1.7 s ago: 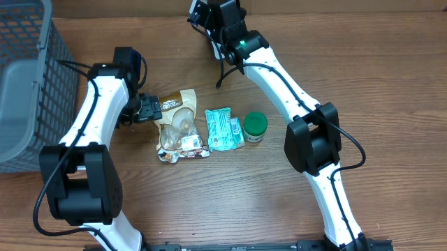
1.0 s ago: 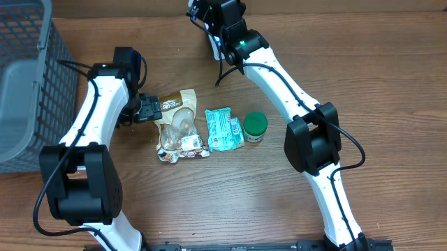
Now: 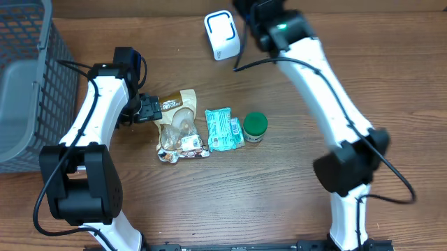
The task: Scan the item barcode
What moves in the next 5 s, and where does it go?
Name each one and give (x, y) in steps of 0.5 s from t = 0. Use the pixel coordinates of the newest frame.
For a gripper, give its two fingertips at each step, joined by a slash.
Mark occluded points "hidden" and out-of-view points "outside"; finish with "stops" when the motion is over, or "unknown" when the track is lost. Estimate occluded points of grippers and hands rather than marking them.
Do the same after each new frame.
yellow bottle with silver cap: hidden hidden hidden (387, 83) (388, 91) (381, 102) stops
robot's right gripper: outside (311, 26)/(322, 24) (371, 69)/(381, 71) (393, 74)/(404, 78) (394, 80)/(404, 84) (378, 95)/(397, 102) (388, 77)/(422, 89) (323, 57)/(353, 69) (238, 85)/(271, 86) (228, 101)/(261, 104) (245, 91)/(276, 98)

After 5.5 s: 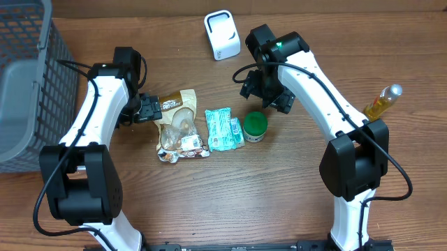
robot's right gripper: (251, 99)/(279, 110) (238, 110)/(267, 122) (236, 115)/(265, 127) (247, 117)/(278, 129) (246, 118)/(276, 130) (249, 120)/(270, 128) (255, 117)/(277, 122) (247, 117)/(279, 123) (243, 119)/(274, 129) (242, 122)/(272, 132) (245, 123)/(268, 130)

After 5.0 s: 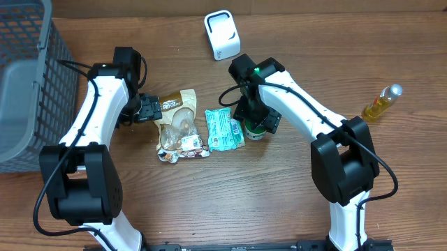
white jar with green lid: (256, 125) (256, 123) (256, 121) (256, 120) (255, 120) (255, 120) (256, 120) (258, 118) (261, 116) (261, 115) (264, 114)
robot's right gripper: (245, 123)/(268, 130) (248, 122)/(267, 129) (248, 121)/(268, 122) (245, 125)/(273, 113) (241, 117)/(273, 123) (241, 112)/(270, 122) (249, 112)/(268, 119) (250, 112)/(269, 110) (250, 116)/(280, 114) (252, 110)/(275, 109) (254, 111)/(286, 108)

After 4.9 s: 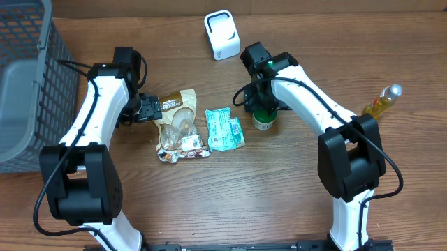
white jar with green lid: (264, 114) (264, 114) (264, 114) (264, 114) (264, 114) (264, 114) (265, 115) (269, 113) (258, 121) (244, 128) (241, 128)
robot's right gripper: (254, 109)/(283, 106) (256, 96)/(289, 96) (255, 103)/(288, 104) (252, 112)/(283, 113) (248, 113)/(279, 112) (250, 114)/(279, 113) (256, 115)/(276, 114) (262, 102)/(282, 103) (248, 124)/(268, 129) (235, 122)/(254, 130) (230, 121)/(248, 130)

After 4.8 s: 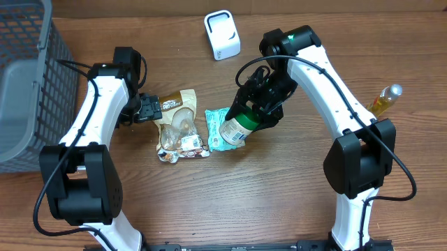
white jar with green lid: (239, 128) (244, 129) (259, 110) (242, 66) (223, 21) (216, 3) (217, 3) (218, 5) (219, 7) (219, 6) (225, 6)
robot's right gripper: (231, 121)/(249, 131) (235, 122)/(254, 130) (251, 105)/(271, 108) (234, 67)/(252, 69) (218, 13)/(236, 13) (211, 6)/(229, 3) (211, 6)/(228, 3) (214, 9)/(231, 7) (214, 11)/(231, 9) (214, 8)/(231, 5) outside

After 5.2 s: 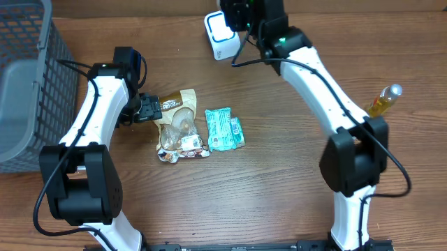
white jar with green lid: (229, 7) (288, 75) (326, 105) (337, 115) (339, 120) (339, 122) (340, 125) (340, 126) (340, 126) (340, 126) hidden
robot's right gripper: (228, 6)/(248, 4) (284, 73)/(304, 74) (320, 102)/(340, 107) (329, 110)/(348, 115) (332, 117)/(352, 121) (330, 116)/(358, 121) (329, 100)/(356, 105) (303, 95)/(324, 100) (271, 121)/(297, 122) (301, 132)/(334, 135) (318, 126)/(349, 136)

